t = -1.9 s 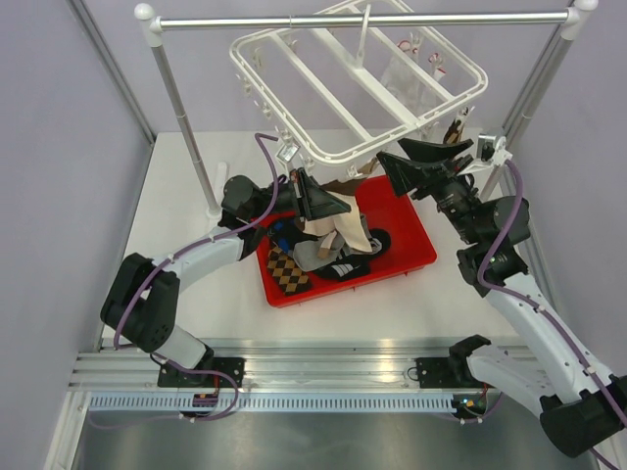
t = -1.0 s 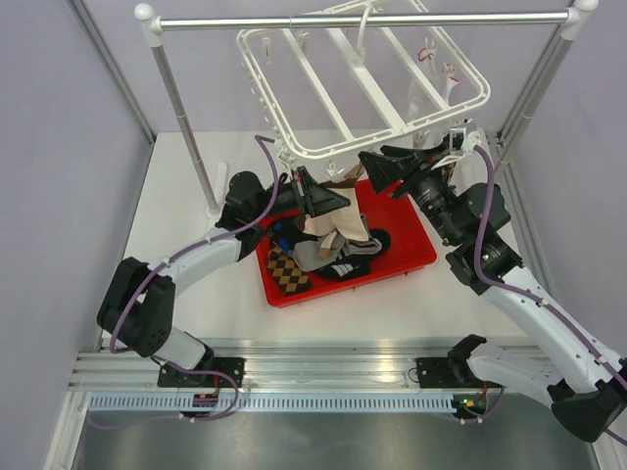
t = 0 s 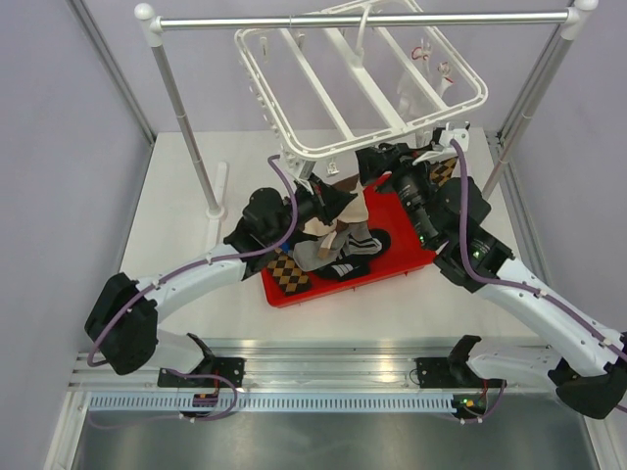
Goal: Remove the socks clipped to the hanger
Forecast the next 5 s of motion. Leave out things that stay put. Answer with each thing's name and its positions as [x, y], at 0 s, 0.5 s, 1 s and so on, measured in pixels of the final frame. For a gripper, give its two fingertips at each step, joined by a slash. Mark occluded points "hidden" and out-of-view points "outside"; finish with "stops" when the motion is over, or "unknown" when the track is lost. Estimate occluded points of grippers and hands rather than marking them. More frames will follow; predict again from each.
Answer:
beige and brown sock: [343, 201] [342, 198] [341, 198] [341, 197] [341, 195] [343, 195] [347, 202] [360, 225] [382, 241] stops
brown argyle sock: [443, 168] [440, 165] [439, 165] [438, 165] [438, 165] [438, 165] [437, 164] [436, 160] stops
white sock with red trim: [410, 83] [402, 80] [399, 78] [397, 76] [404, 80] [403, 78] [399, 76] [399, 80] [415, 87] [427, 92] [422, 92]
white sock with red trim: [434, 105] [426, 99] [425, 97] [425, 96] [430, 100] [428, 99] [425, 96] [425, 100] [436, 106] [443, 109] [438, 110]
robot's left gripper: [356, 192]/[356, 192] [350, 186]/[350, 186] [347, 184]/[347, 184] [347, 184]/[347, 184] [344, 182]/[344, 182] [343, 181]/[343, 181] [343, 182]/[343, 182] [326, 181]/[351, 189] [361, 194]/[382, 210] [399, 188]/[415, 208] [397, 198]/[413, 218]
robot's right gripper: [358, 144]/[381, 143] [366, 144]/[385, 144] [372, 144]/[384, 144] [373, 144]/[385, 145] [369, 143]/[393, 144] [376, 142]/[393, 144] [381, 143]/[390, 144] [373, 141]/[382, 141] [350, 140]/[359, 140] [345, 138]/[354, 137] [345, 138]/[354, 137]

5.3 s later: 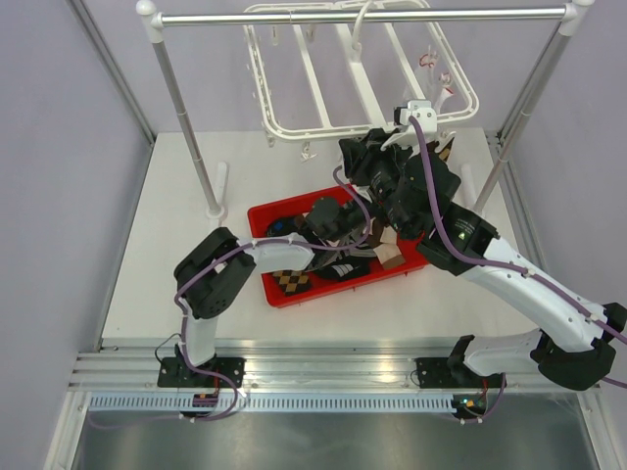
white clip hanger: [358, 66] [358, 66] [357, 66] [363, 78] [362, 73] [358, 74] [356, 75] [356, 75] [358, 76] [361, 76] [363, 77]
brown argyle sock: [438, 158] [439, 157] [434, 157] [410, 174] [390, 174] [376, 173] [362, 177] [342, 180] [325, 182] [315, 185] [328, 202]
white sock with red trim: [422, 89] [426, 88] [424, 91] [432, 100] [432, 94] [439, 116] [440, 138] [436, 157] [433, 162] [445, 164] [441, 166]
white sock with red trim: [438, 110] [440, 110] [439, 110] [449, 117] [444, 119] [444, 143] [439, 161] [427, 172] [417, 179] [409, 180] [405, 183]
robot's left gripper: [407, 183]/[425, 202] [423, 192]/[433, 202] [422, 198]/[422, 198] [402, 194]/[402, 194] [383, 189]/[383, 189] [368, 186]/[368, 186] [353, 188]/[353, 188] [334, 188]/[334, 188] [320, 185]/[320, 185] [307, 185]/[307, 185] [323, 199]/[323, 199]
robot's right gripper: [345, 138]/[354, 138] [343, 138]/[352, 138] [344, 137]/[357, 137] [336, 146]/[377, 143] [329, 180]/[363, 162] [355, 206]/[386, 181] [383, 209]/[416, 189] [374, 209]/[404, 189] [348, 208]/[376, 179] [346, 193]/[372, 160] [331, 196]/[350, 161]

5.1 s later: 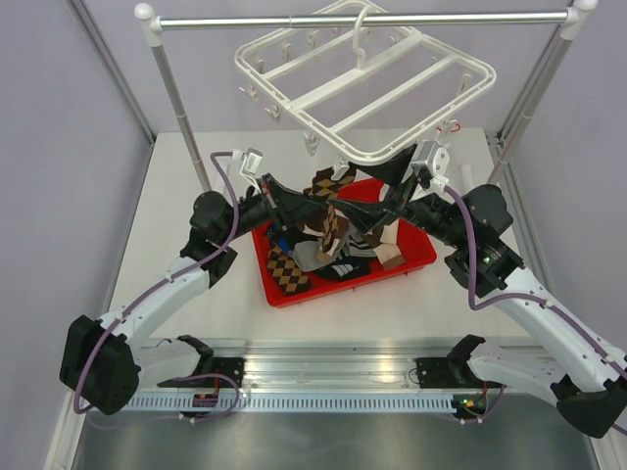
brown argyle sock: [330, 204] [332, 204] [334, 205] [336, 205] [339, 206] [341, 207] [340, 212] [341, 229] [330, 224] [321, 225] [306, 220]
robot's left gripper: [324, 200]/[324, 200] [330, 211]/[330, 211] [332, 214]/[332, 214] [333, 215]/[333, 215] [336, 215]/[336, 215] [338, 216]/[338, 216] [338, 217]/[338, 217] [336, 211]/[336, 211] [326, 201]/[335, 202] [319, 200]/[334, 200] [302, 187]/[328, 186]
robot's right gripper: [331, 196]/[350, 161] [327, 190]/[345, 155] [309, 197]/[329, 162] [312, 182]/[336, 153] [307, 180]/[329, 153] [312, 166]/[332, 146] [317, 158]/[326, 150] stops

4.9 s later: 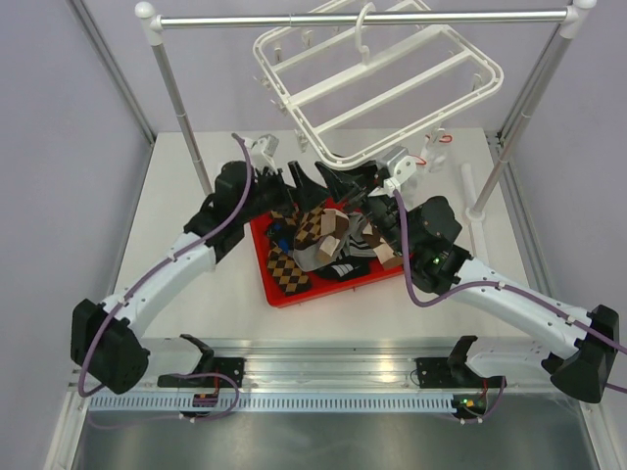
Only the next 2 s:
white clip hanger: [375, 73] [375, 73] [368, 76] [362, 78] [363, 75]
brown argyle sock: [306, 221] [307, 211] [303, 209] stops
white sock with red trim: [435, 162] [434, 162] [434, 163] [422, 173] [443, 157]
white sock with red trim: [407, 187] [406, 187] [402, 186] [393, 184] [422, 174]
robot's left gripper: [305, 193]/[329, 192] [290, 225]/[319, 224] [279, 221]/[309, 222] [280, 224]/[308, 227] [272, 229]/[299, 235]
robot's right gripper: [319, 160]/[328, 154] [318, 161]/[327, 155] [311, 179]/[343, 155] [348, 227]/[377, 207] [375, 252]/[405, 242]

